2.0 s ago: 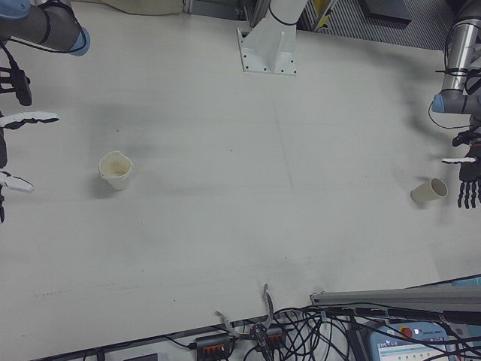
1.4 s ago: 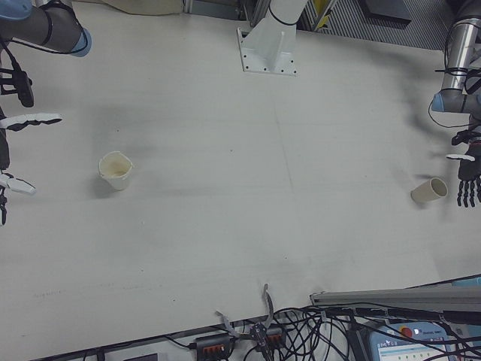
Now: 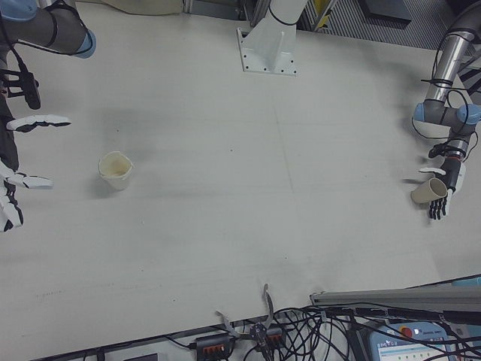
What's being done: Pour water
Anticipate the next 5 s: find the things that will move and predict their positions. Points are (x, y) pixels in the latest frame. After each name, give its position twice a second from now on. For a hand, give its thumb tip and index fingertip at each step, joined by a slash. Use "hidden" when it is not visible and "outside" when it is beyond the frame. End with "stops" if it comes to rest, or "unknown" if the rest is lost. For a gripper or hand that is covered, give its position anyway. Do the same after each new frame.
beige cup: (429, 191) (428, 191) (428, 191) (428, 192) (428, 192) (434, 190) (439, 187) (445, 182) (450, 177) (452, 174) (454, 172)
left robot hand: (71, 122)/(53, 184) (70, 121)/(50, 185) (66, 119)/(44, 185) (61, 116)/(38, 186) (56, 115)/(31, 185) (67, 126)/(43, 192) (78, 136)/(56, 198) (89, 141)/(71, 199) (99, 145)/(86, 199) (107, 148)/(99, 198) (117, 152)/(114, 196)
right robot hand: (419, 171)/(445, 214) (416, 175)/(444, 217) (415, 176)/(440, 220) (414, 178)/(435, 219) (414, 181)/(426, 200) (420, 180)/(433, 197) (426, 179)/(440, 195) (431, 174)/(445, 190) (436, 170)/(450, 185) (439, 167)/(454, 182) (442, 164)/(458, 178)

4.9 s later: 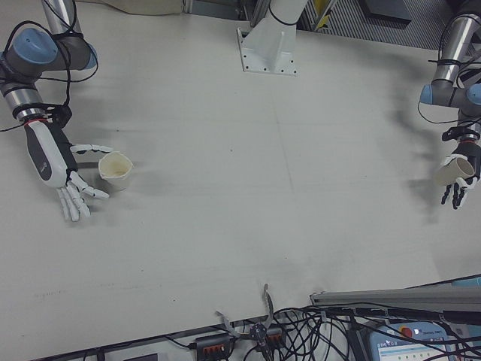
white plastic cup: (116, 171) (134, 175) (147, 174) (156, 164) hidden hidden hidden hidden hidden (72, 95) hidden
beige cup: (454, 172) (456, 169) (457, 167) (456, 166) (409, 162) (361, 158) (313, 154) (342, 160) (377, 167) (412, 175) (441, 168)
left robot hand: (113, 150)/(109, 196) (131, 158)/(136, 195) (144, 159)/(158, 190) (148, 150)/(172, 179) (209, 145)/(233, 164) (271, 140)/(296, 149) (334, 136)/(359, 135) (260, 118)/(284, 125) (176, 98)/(198, 115) (93, 79)/(112, 105) outside
right robot hand: (442, 165)/(457, 179) (444, 162)/(460, 176) (445, 161)/(461, 173) (444, 159)/(459, 172) (400, 155)/(410, 167) (354, 150)/(360, 162) (308, 145)/(309, 157) (335, 151)/(339, 165) (368, 158)/(375, 173) (400, 165)/(411, 182) (430, 160)/(443, 175)

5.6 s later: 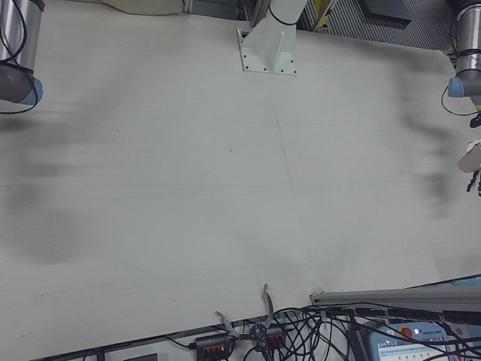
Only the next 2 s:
beige cup: (474, 159) (471, 164) (464, 167) (447, 170) (435, 171)
right robot hand: (466, 152)/(479, 165) (460, 158)/(475, 170) (453, 160)/(468, 176) (444, 154)/(459, 187) (438, 150)/(452, 196)

